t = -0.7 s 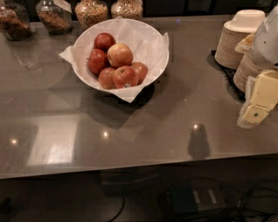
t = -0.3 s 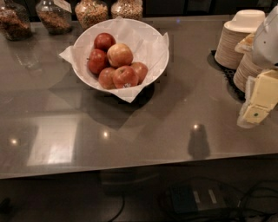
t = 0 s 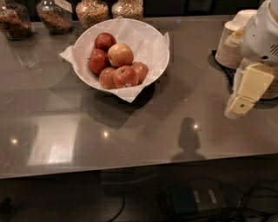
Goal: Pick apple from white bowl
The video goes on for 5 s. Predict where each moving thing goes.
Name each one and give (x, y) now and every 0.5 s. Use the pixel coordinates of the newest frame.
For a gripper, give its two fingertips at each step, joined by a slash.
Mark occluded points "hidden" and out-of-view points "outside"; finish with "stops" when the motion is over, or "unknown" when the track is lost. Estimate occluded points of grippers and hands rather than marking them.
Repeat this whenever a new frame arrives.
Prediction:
robot gripper: (232, 116)/(232, 103) (196, 93)/(198, 81) (165, 75)/(167, 65) (137, 62)/(140, 52) (126, 59)/(129, 49) (117, 62)/(120, 51) (109, 64)/(113, 51) (105, 64)/(110, 50) (106, 65)/(111, 50) stops

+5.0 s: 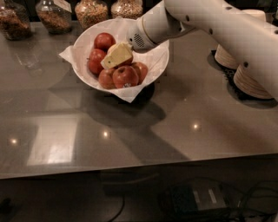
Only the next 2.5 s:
yellow-red apple: (120, 55) (120, 55) (120, 55) (120, 55) (117, 53) (112, 43)
robot gripper: (105, 66)/(111, 50) (107, 68)/(112, 51) (110, 67)/(113, 52) (111, 66)/(113, 53) (109, 64)/(111, 51) (105, 55)/(107, 41)

